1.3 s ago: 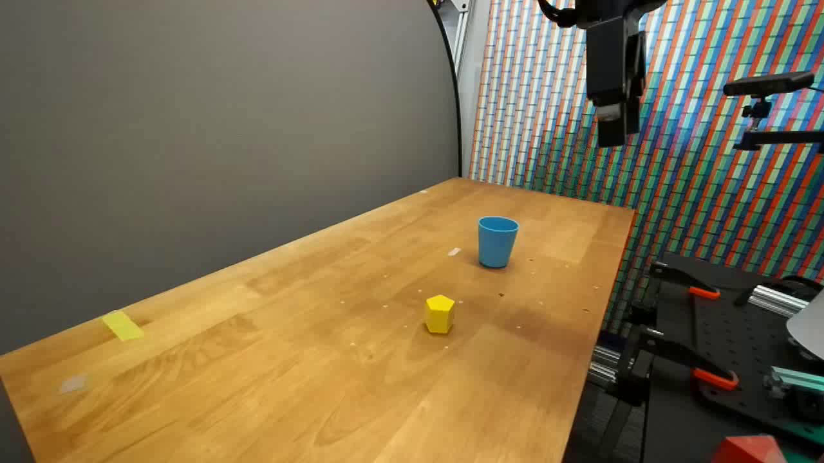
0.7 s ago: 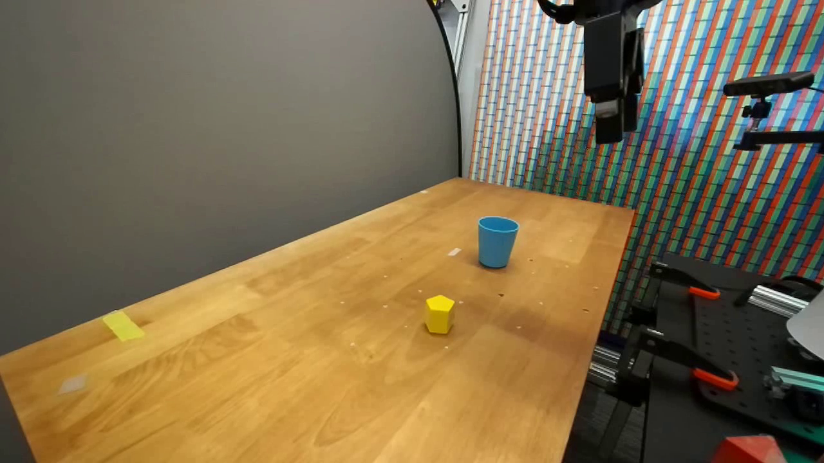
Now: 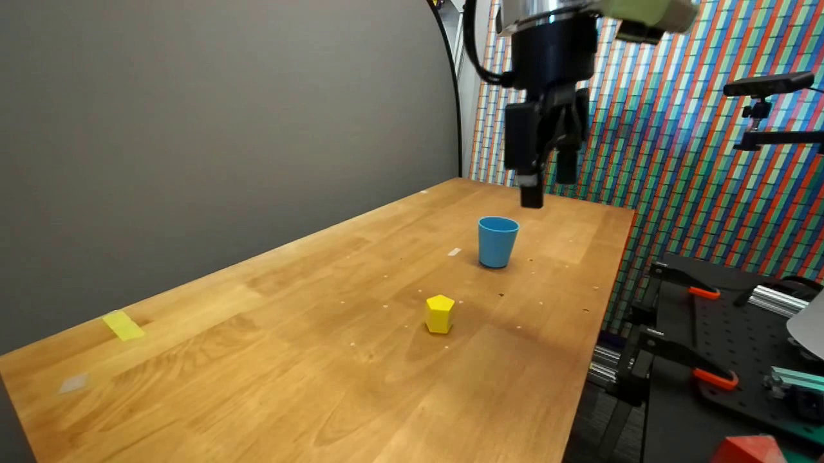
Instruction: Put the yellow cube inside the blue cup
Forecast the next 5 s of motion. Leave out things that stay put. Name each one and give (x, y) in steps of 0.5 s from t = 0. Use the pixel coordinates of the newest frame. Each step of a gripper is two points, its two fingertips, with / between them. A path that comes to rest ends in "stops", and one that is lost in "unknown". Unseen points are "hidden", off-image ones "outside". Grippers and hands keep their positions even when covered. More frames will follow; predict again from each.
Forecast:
yellow block: (439, 314) (439, 314) (439, 314) (439, 314) (439, 314) (458, 269) (491, 218) (508, 200) (510, 196) (501, 199) (493, 201)
gripper: (563, 183)/(532, 206) (493, 240)/(455, 271) (460, 273)/(416, 305) (463, 291)/(419, 323) (458, 310)/(430, 332) (465, 274)/(445, 289) (512, 210)/(490, 225) (526, 201)/(504, 214) (529, 197)/(508, 208) (518, 199)/(496, 209) (503, 204)/(481, 213)

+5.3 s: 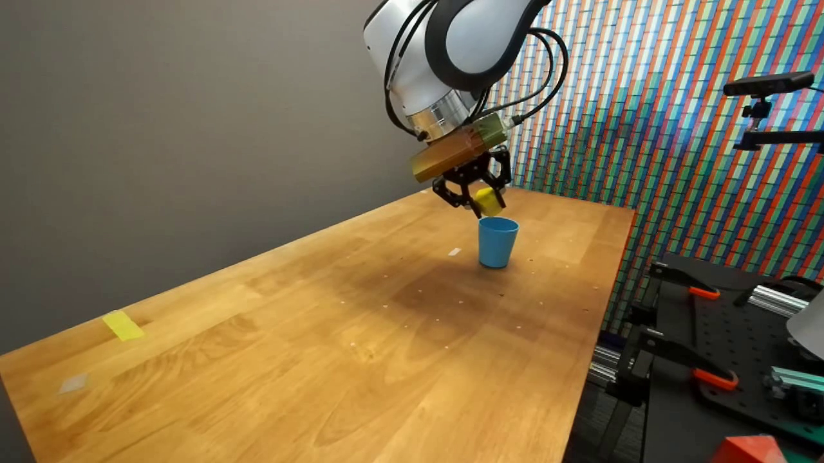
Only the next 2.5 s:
gripper: (501, 205)/(480, 215) (506, 205)/(475, 218) (486, 199)/(442, 215) (436, 169)/(386, 181) (400, 127)/(347, 128) (405, 112)/(355, 104)

